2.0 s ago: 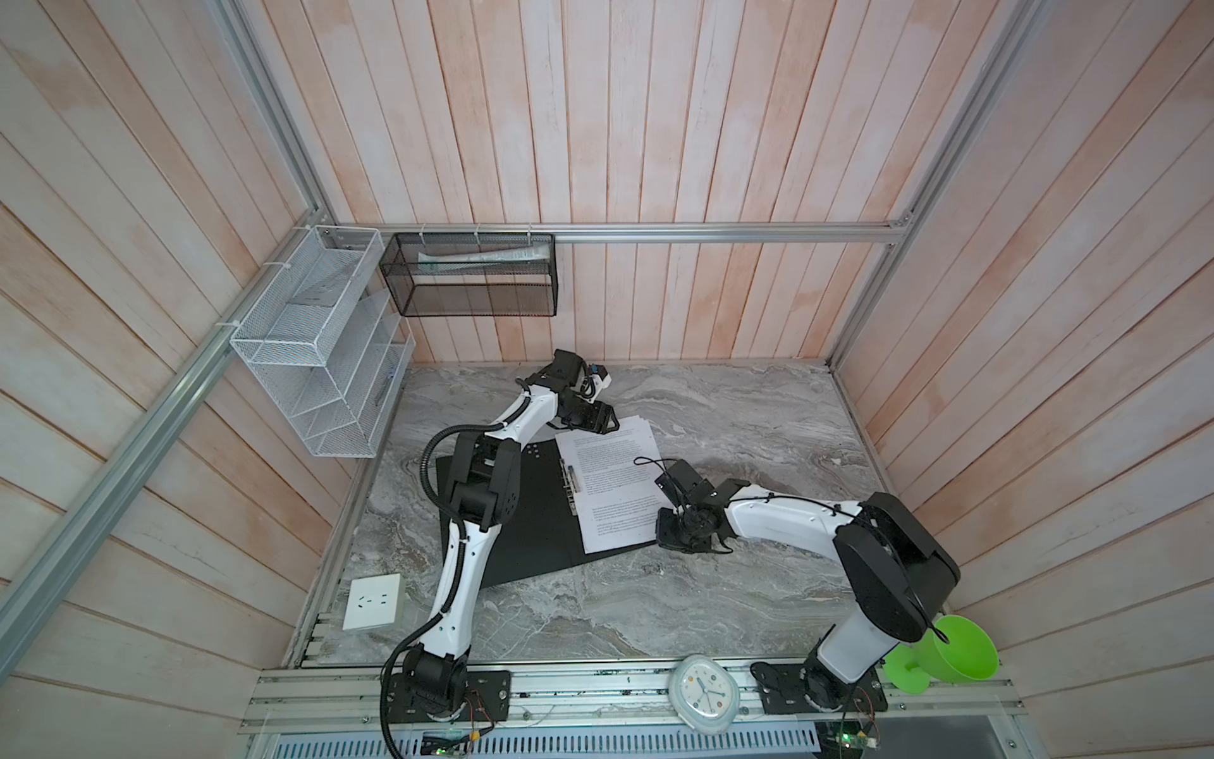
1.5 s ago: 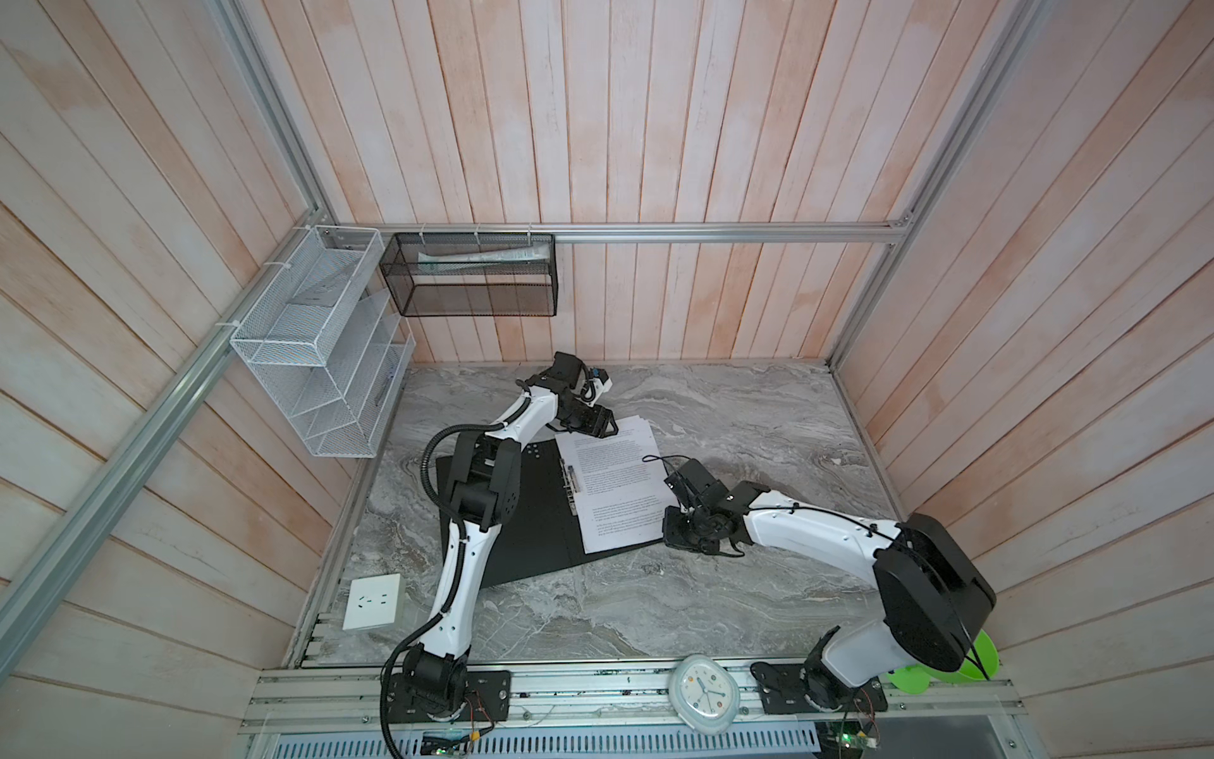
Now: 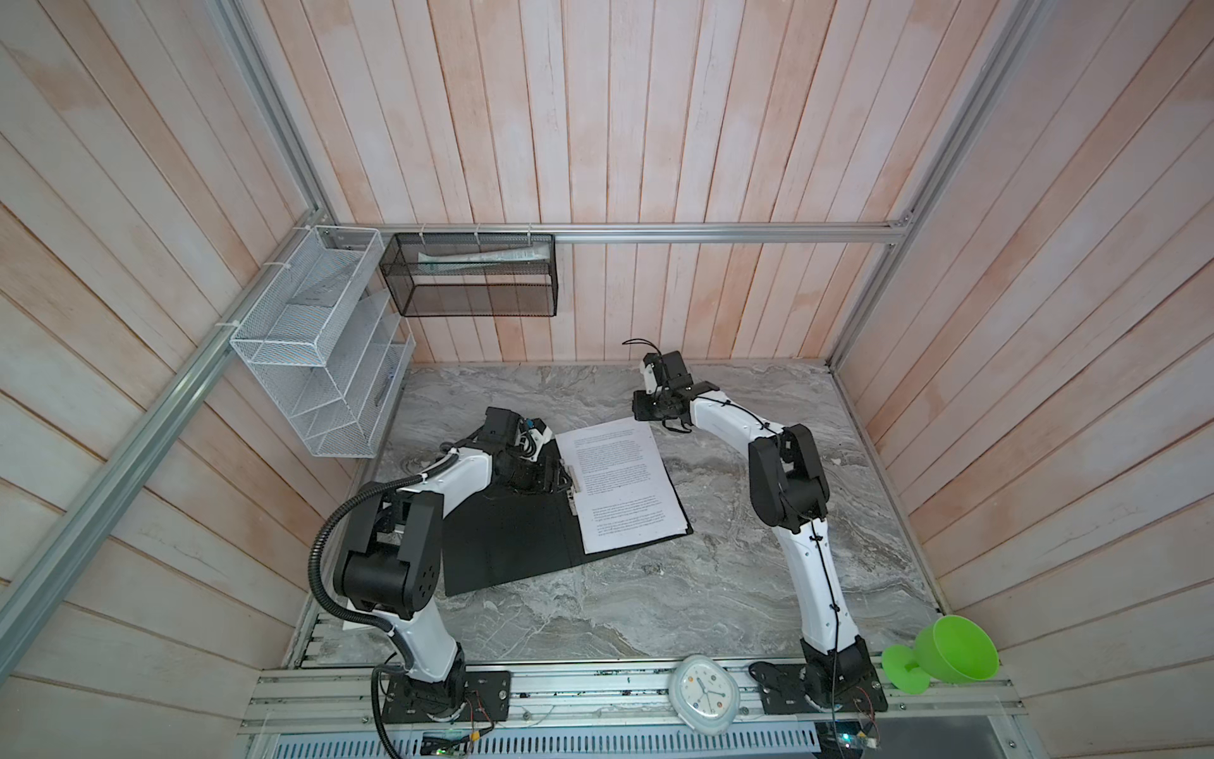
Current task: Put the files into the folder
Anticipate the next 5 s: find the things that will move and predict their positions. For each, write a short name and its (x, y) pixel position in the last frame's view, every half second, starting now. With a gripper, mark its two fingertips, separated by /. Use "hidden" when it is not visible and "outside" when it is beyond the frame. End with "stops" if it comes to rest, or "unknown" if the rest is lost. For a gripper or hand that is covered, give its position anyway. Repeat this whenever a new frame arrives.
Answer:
robot's left gripper: (549, 486)/(571, 483) (556, 488)/(577, 485) (555, 485)/(575, 482) (554, 480)/(573, 478) (552, 481)/(571, 478) (544, 458)/(563, 452) (545, 460)/(563, 454) (545, 465)/(563, 458) (549, 420)/(568, 417) (576, 412)/(595, 413) (576, 414)/(595, 415)
robot's right gripper: (632, 408)/(638, 408) (625, 405)/(631, 404) (626, 417)/(632, 415) (631, 420)/(638, 418) (617, 395)/(624, 394) (607, 411)/(613, 409) (602, 425)/(608, 424) (600, 430)/(607, 428) (603, 405)/(609, 405) (612, 436)/(618, 435) (603, 562)/(609, 560)

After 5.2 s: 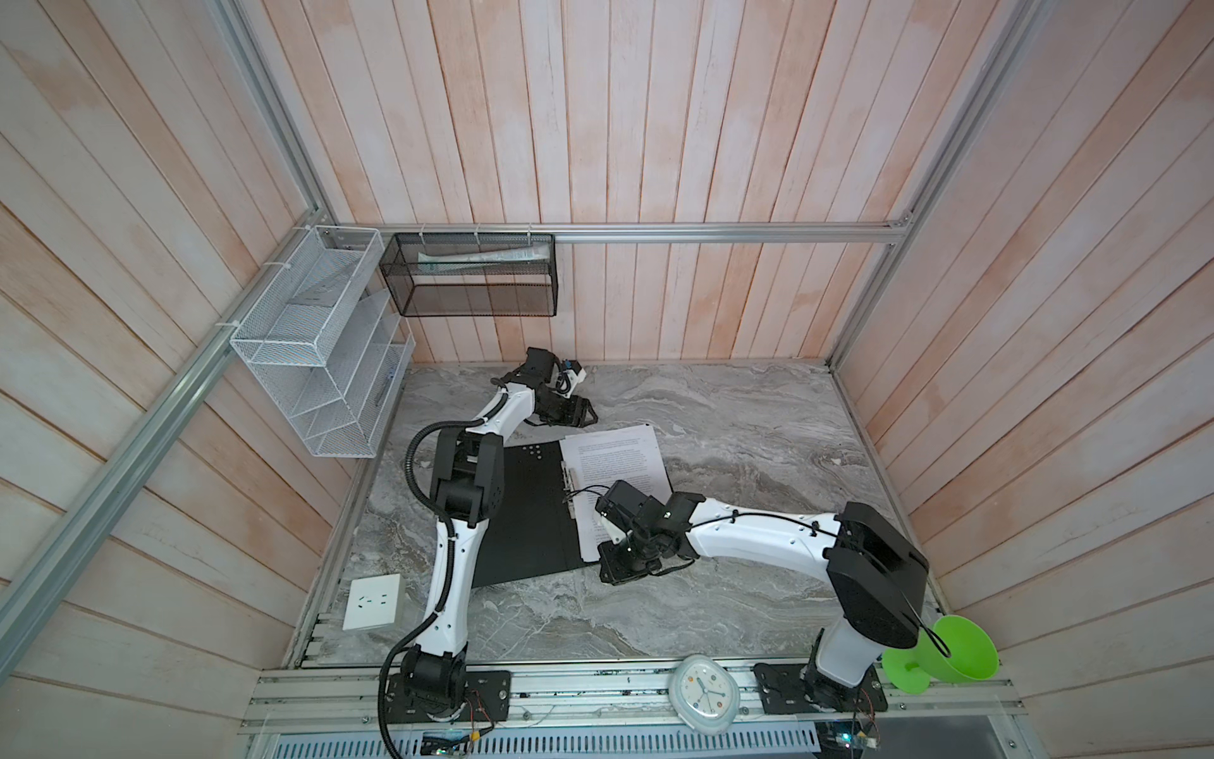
robot's left gripper: (578, 418)/(597, 420) (579, 427)/(599, 430) (578, 432)/(596, 436) (575, 436)/(594, 440) (575, 418)/(594, 423) (574, 434)/(592, 438) (569, 430)/(589, 435) (541, 403)/(565, 406) (547, 472)/(569, 468) stops
robot's right gripper: (602, 577)/(608, 576) (595, 578)/(602, 577) (600, 580)/(607, 579) (599, 579)/(606, 578) (594, 574)/(601, 572) (588, 569)/(595, 567) (589, 565)/(596, 563) (640, 467)/(647, 468) (659, 464)/(665, 466) stops

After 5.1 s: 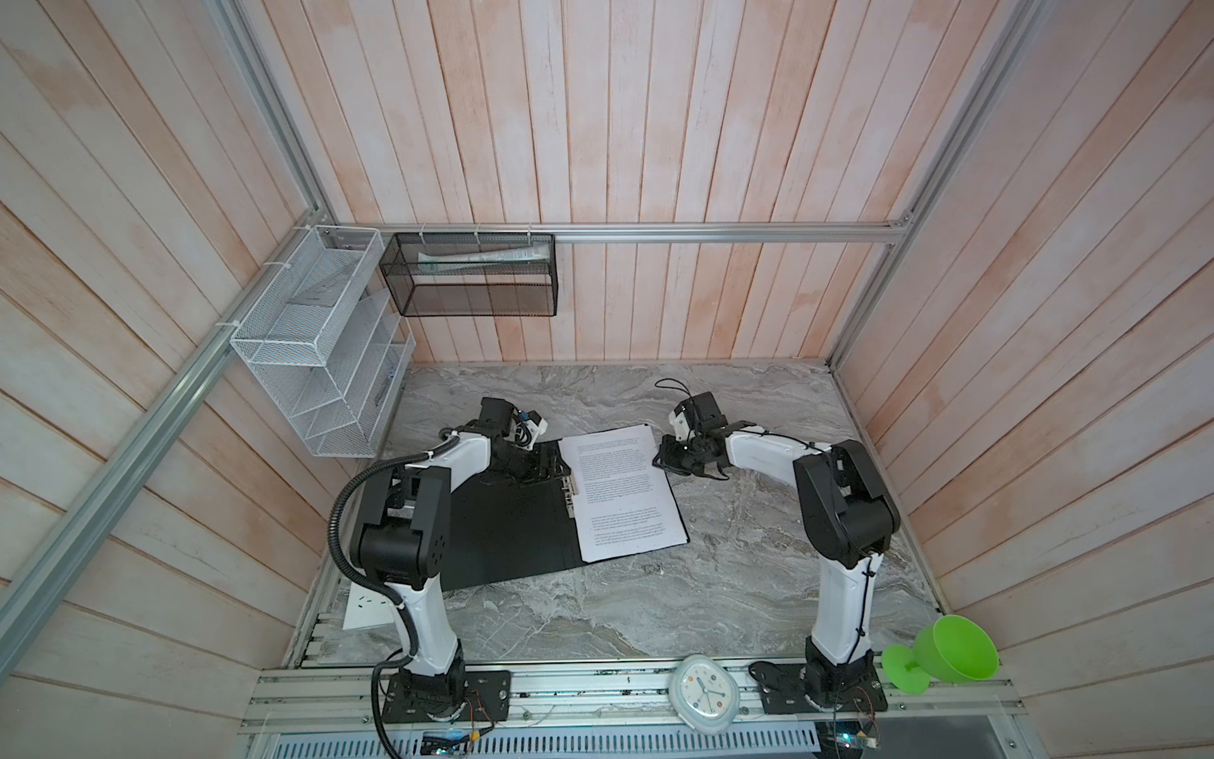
robot's right gripper: (653, 463)/(659, 465) (650, 465)/(656, 467) (657, 438)/(664, 441) (649, 434)/(655, 437) (643, 436)/(649, 439) (641, 437)/(648, 439) (639, 424)/(646, 427) (636, 432)/(643, 435) (633, 430)/(640, 432) (652, 428)/(661, 431) (658, 493)/(668, 496)

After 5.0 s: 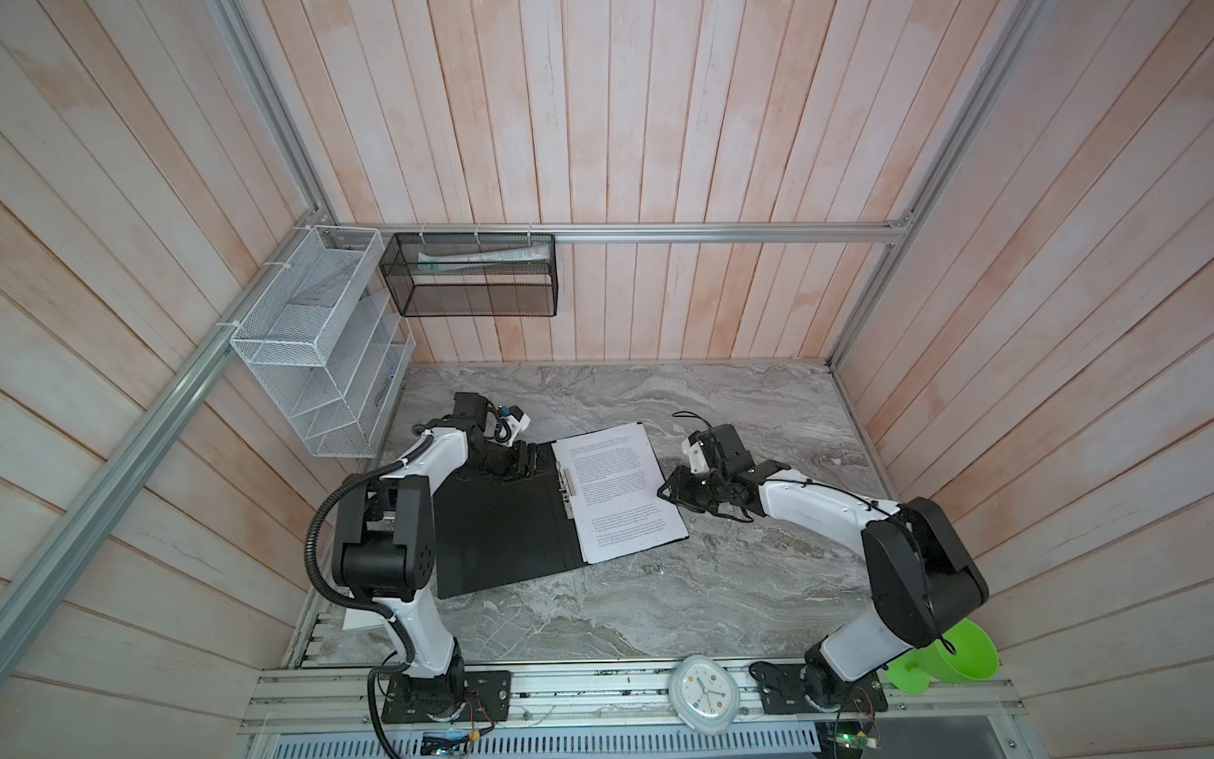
robot's left gripper: (531, 475)/(552, 469) (532, 469)/(552, 463) (545, 462)/(566, 457) (545, 464)/(566, 459) (551, 466)/(571, 461) (559, 464)/(578, 459) (567, 464)/(584, 458) (586, 487)/(601, 485) (537, 462)/(556, 462) (536, 508)/(548, 506) (540, 518)/(540, 518)
robot's right gripper: (658, 493)/(668, 496) (630, 482)/(636, 484) (689, 521)/(694, 524) (679, 530)/(684, 533) (681, 524)/(687, 527) (683, 523)/(689, 526) (683, 523)/(689, 526) (680, 511)/(686, 514) (656, 492)/(661, 494) (582, 476)/(584, 475) (554, 482)/(557, 482)

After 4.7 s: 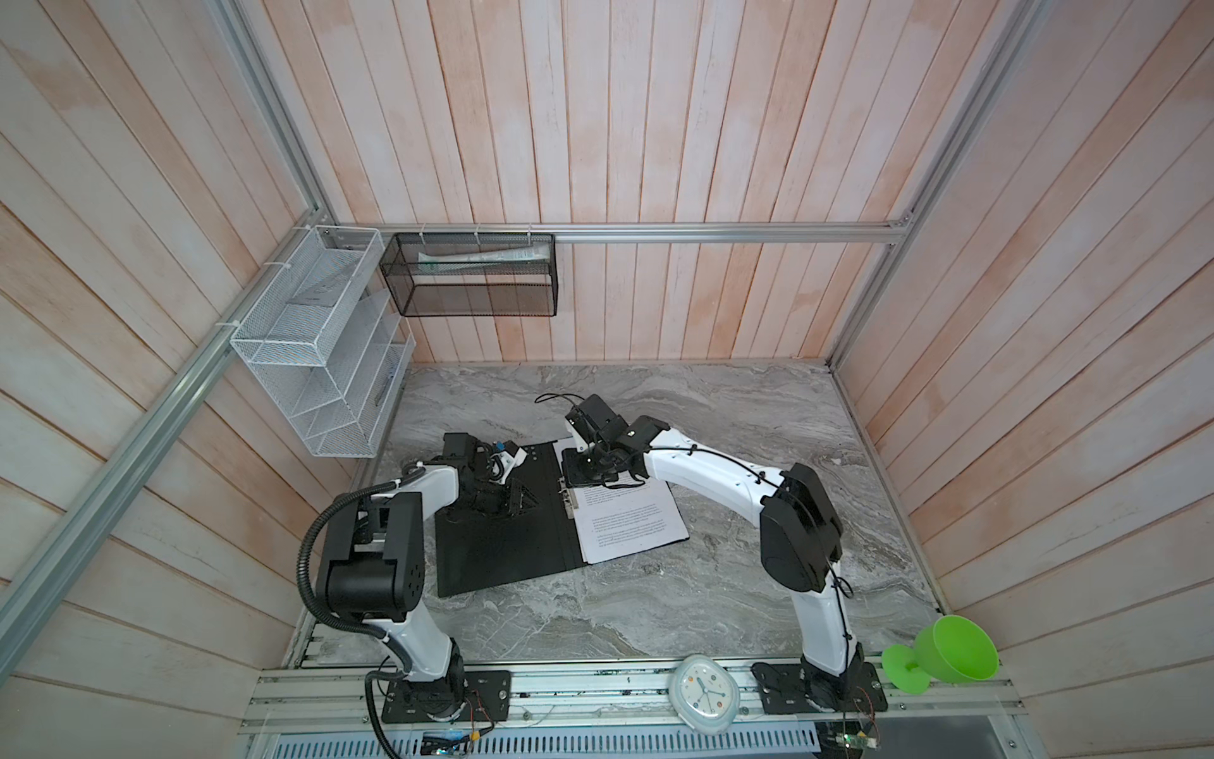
robot's right gripper: (565, 478)/(567, 478) (557, 487)/(560, 487) (565, 486)/(568, 486) (553, 477)/(556, 476) (557, 496)/(559, 495) (565, 497)/(565, 497) (574, 499)/(574, 499) (562, 475)/(564, 474) (561, 493)/(563, 493) (568, 502)/(569, 501) (571, 504)/(572, 503)

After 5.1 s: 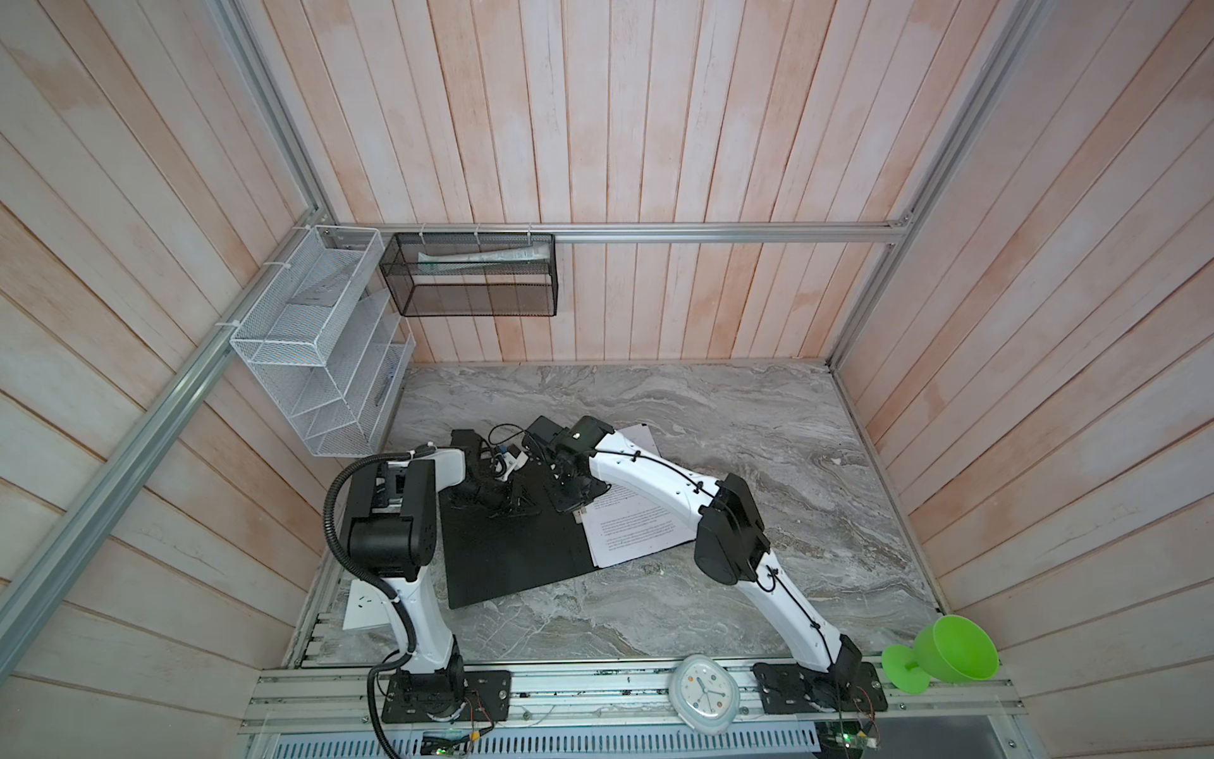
robot's left gripper: (540, 510)/(540, 510) (540, 511)/(541, 510) (541, 511)/(541, 511) (540, 512)/(540, 512) (540, 513)/(541, 513) (539, 501)/(539, 501) (493, 487)/(506, 483) (446, 511)/(461, 501) (429, 526)/(447, 517) (449, 526)/(464, 517) (464, 515)/(474, 509)
robot's right gripper: (572, 505)/(573, 505) (577, 515)/(577, 515) (578, 519)/(578, 519) (579, 522)/(579, 522) (579, 521)/(579, 521) (574, 504)/(576, 503) (583, 481)/(587, 479) (615, 457)/(619, 456) (629, 460)/(633, 460) (631, 461)/(635, 461) (654, 467)/(658, 467)

